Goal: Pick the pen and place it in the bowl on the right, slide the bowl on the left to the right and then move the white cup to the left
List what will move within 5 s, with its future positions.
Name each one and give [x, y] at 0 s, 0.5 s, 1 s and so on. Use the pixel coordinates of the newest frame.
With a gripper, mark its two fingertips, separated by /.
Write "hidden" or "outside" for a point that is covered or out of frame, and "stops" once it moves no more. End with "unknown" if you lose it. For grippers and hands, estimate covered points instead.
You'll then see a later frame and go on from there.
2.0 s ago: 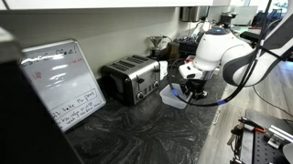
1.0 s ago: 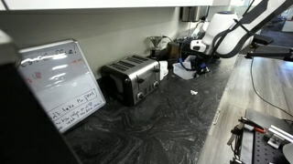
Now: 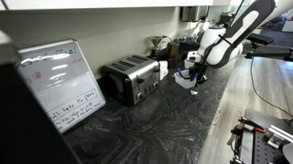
gripper: [191, 83]/[195, 86] [188, 79]/[198, 87] [190, 77]/[203, 86] [189, 84]/[205, 92] [181, 89]/[198, 98] [175, 80]/[189, 91] [174, 79]/[187, 90] [169, 66]/[177, 77] [171, 57]/[174, 68] [168, 64]/[170, 75] [167, 64]/[168, 75]

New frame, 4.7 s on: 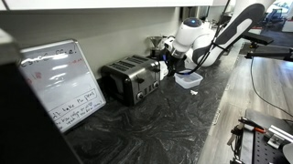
clear plastic container: [188, 79] [188, 79] [188, 79] [188, 79] [188, 79] [188, 79] [188, 79] [188, 79] [190, 80] [193, 81] [196, 82]
white cup: [161, 72] [161, 72] [161, 72] [161, 72] [161, 72] [161, 72] [161, 72] [160, 72] [162, 73] [167, 75] [172, 76]
gripper: [167, 65]/[168, 76] [168, 64]/[168, 75] [169, 64]/[170, 74] [166, 65]/[169, 75] [165, 63]/[169, 72] [167, 66]/[171, 74] [164, 67]/[169, 76] [164, 70]/[166, 74] [165, 71]/[165, 72] [170, 72]/[171, 73] [178, 73]/[179, 74]

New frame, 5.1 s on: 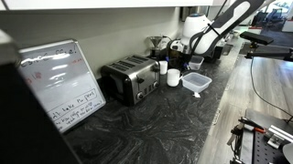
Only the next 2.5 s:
white cup: [174, 77] [173, 86] [175, 92] [176, 96] stops
gripper: [179, 74]/[180, 75] [176, 82]/[178, 83] [177, 86]/[179, 87] [178, 89]/[182, 91] [175, 86]/[187, 92] [175, 78]/[188, 87]

